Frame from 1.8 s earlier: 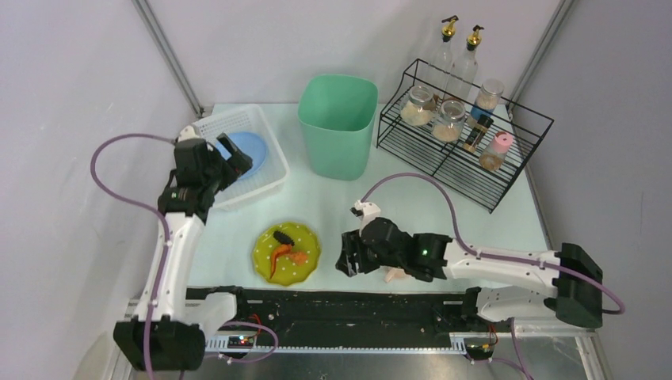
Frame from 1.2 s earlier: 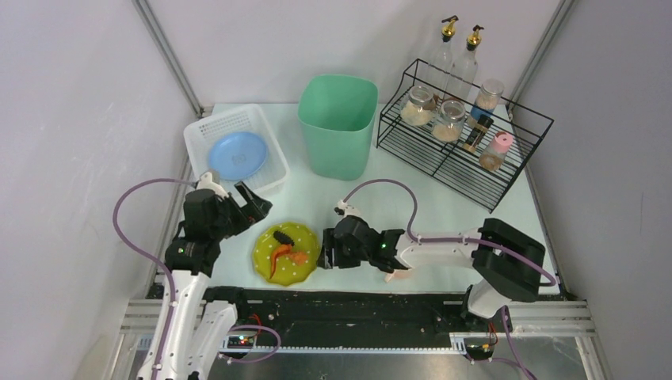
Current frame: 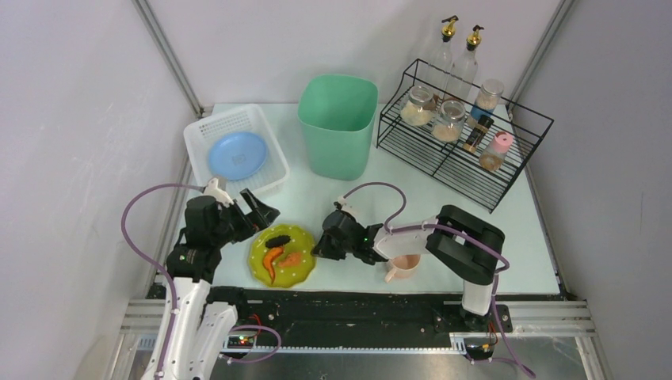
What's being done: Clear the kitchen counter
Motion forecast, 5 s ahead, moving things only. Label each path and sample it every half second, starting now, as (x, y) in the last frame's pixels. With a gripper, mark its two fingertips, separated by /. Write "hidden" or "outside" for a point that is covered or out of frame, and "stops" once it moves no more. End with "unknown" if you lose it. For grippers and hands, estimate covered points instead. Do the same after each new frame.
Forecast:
green dotted plate: (282, 255) (297, 256) (317, 251) (325, 246) (325, 225) (330, 185) (336, 145) (342, 123) (348, 107) (354, 91) (351, 91)
long orange food piece: (271, 262) (285, 263) (305, 259) (313, 254) (312, 234) (317, 194) (321, 154) (327, 130) (333, 112) (340, 95) (335, 98)
black food piece: (277, 241) (290, 242) (307, 237) (315, 232) (314, 210) (319, 169) (327, 129) (335, 107) (343, 91) (352, 75) (343, 77)
small orange shrimp: (291, 259) (305, 259) (325, 254) (334, 249) (334, 228) (340, 189) (345, 150) (350, 128) (355, 113) (360, 97) (349, 110)
robot's left gripper: (255, 224)/(277, 212) (255, 223)/(277, 212) (254, 223)/(277, 211) (267, 229)/(287, 220) (276, 234)/(293, 226) (274, 219)/(291, 214) (275, 221)/(291, 219) (271, 221)/(290, 217) stops
robot's right gripper: (315, 253)/(315, 253) (328, 249)/(328, 249) (348, 240)/(348, 240) (356, 235)/(356, 235) (356, 217)/(356, 217) (365, 177)/(365, 177) (373, 143)/(373, 143) (382, 107)/(382, 107) (389, 98)/(389, 98) (390, 92)/(390, 92) (385, 90)/(385, 90)

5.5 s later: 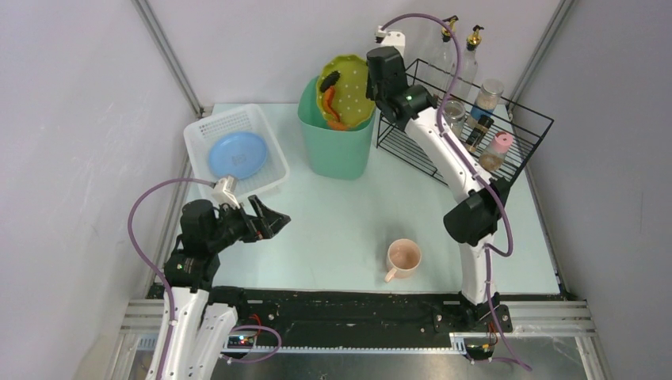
green dotted plate: (346, 92) (338, 80) (339, 69) (352, 66) (348, 73) (349, 71) (354, 71) (368, 106) (354, 161) (331, 187) (311, 200)
robot's left gripper: (267, 220)/(288, 217) (268, 220)/(289, 217) (268, 220)/(289, 218) (268, 221)/(289, 218) (269, 221)/(290, 219) (270, 221)/(290, 220) (270, 221)/(291, 220) (268, 212)/(289, 212) (269, 200)/(286, 199) (273, 202)/(287, 201) (277, 204)/(288, 201)
robot's right gripper: (378, 82)/(378, 82) (370, 65)/(370, 65) (366, 54)/(366, 54) (366, 53)/(366, 53) (358, 59)/(358, 59) (359, 59)/(359, 59) (386, 43)/(386, 43) (413, 90)/(413, 90) (393, 147)/(393, 147) (370, 162)/(370, 162) (343, 173)/(343, 173)

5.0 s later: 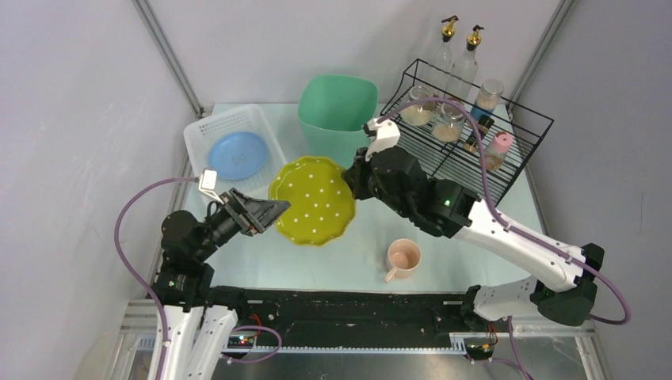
green dotted plate: (312, 200) (300, 200) (301, 201) (303, 205) (292, 194) (253, 177) (235, 156) (231, 152) (234, 157) stops
robot's left gripper: (277, 204)/(288, 201) (279, 204)/(287, 203) (282, 204)/(284, 203) (282, 205)/(285, 203) (275, 197)/(278, 195) (234, 187)/(237, 181) (220, 166)/(222, 160) (218, 161)/(219, 155) (217, 160)/(219, 154) (221, 167)/(226, 148) (227, 168)/(237, 143)
robot's right gripper: (345, 173)/(345, 173) (334, 171)/(334, 171) (336, 173)/(336, 173) (341, 167)/(351, 167) (367, 188)/(379, 188) (382, 201)/(393, 201) (391, 217)/(401, 216) (392, 223)/(402, 222) (389, 225)/(399, 224) (387, 228)/(397, 226) (384, 233)/(394, 231)

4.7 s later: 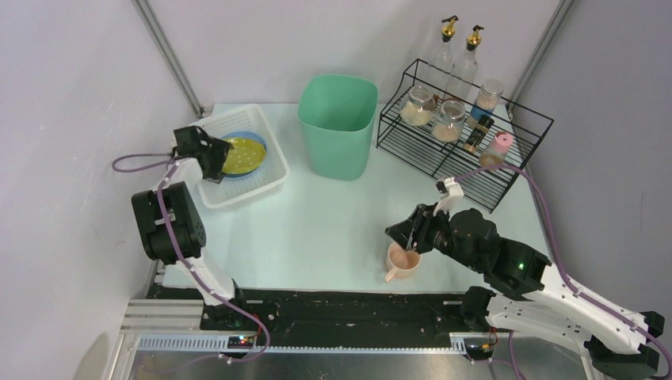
pink mug: (403, 259) (403, 259) (403, 259) (403, 259) (403, 259) (403, 259) (403, 259) (392, 254) (365, 247) (322, 237) hidden
robot's left gripper: (225, 170)/(231, 147) (227, 169)/(239, 146) (227, 177)/(243, 155) (226, 171)/(242, 148) (235, 152)/(257, 134) (259, 192)/(287, 186) (254, 214)/(281, 211) (255, 216)/(282, 213) (256, 216)/(283, 214) (244, 217)/(272, 213) (227, 220)/(255, 212)
robot's right gripper: (386, 229)/(396, 228) (384, 235)/(394, 233) (385, 235)/(394, 234) (391, 235)/(402, 233) (394, 240)/(409, 239) (387, 252)/(403, 251) (380, 254)/(396, 254) (389, 254)/(390, 254) (349, 247)/(350, 246) (311, 241)/(312, 240) (292, 250)/(293, 248)

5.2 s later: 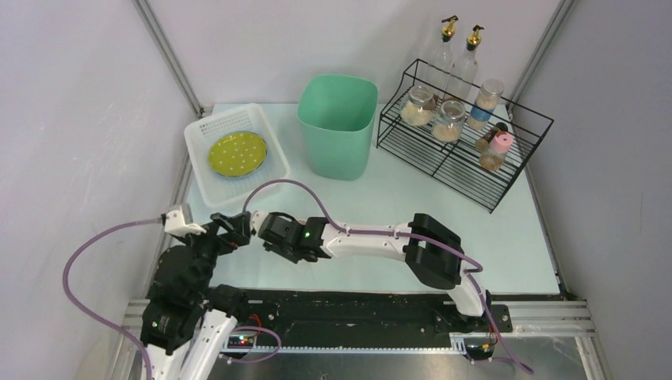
pink mug: hidden (300, 239) (300, 239) (300, 239) (300, 239) (300, 239) (299, 233) (273, 186) (248, 160) (250, 168) (252, 171)
robot's left gripper: (219, 220)/(247, 211) (208, 222)/(235, 212) (227, 217)/(255, 208) (268, 227)/(295, 223) (274, 236)/(301, 232) (276, 240)/(294, 235) (286, 236)/(286, 236) (265, 186)/(265, 186) (234, 165)/(234, 165) (235, 175)/(235, 175) (240, 181)/(240, 181)
robot's right gripper: (290, 252)/(294, 245) (286, 248)/(295, 234) (317, 226)/(332, 214) (346, 240)/(360, 230) (358, 243)/(373, 234) (368, 246)/(384, 237) (373, 247)/(388, 239) (374, 248)/(389, 239) (376, 252)/(392, 244) stops

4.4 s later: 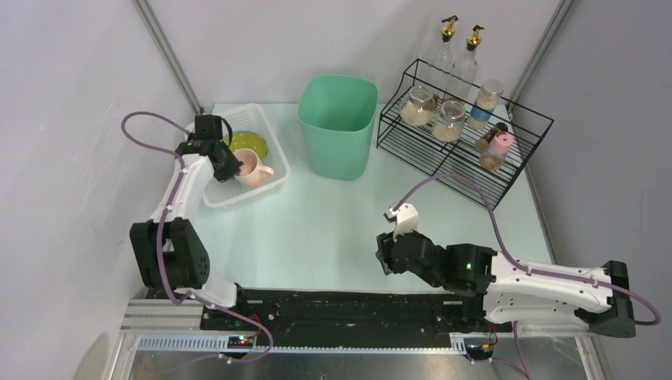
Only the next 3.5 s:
robot's left gripper: (235, 174)/(235, 174) (239, 180)/(239, 180) (240, 188)/(251, 181) (239, 185)/(265, 171) (240, 190)/(269, 179) (258, 212)/(284, 209) (258, 217)/(283, 216) (253, 214)/(279, 212)
robot's right gripper: (377, 253)/(393, 245) (378, 254)/(393, 246) (378, 255)/(393, 247) (377, 254)/(397, 244) (372, 251)/(400, 238) (377, 240)/(408, 229) (412, 219)/(445, 212) (435, 209)/(471, 205)

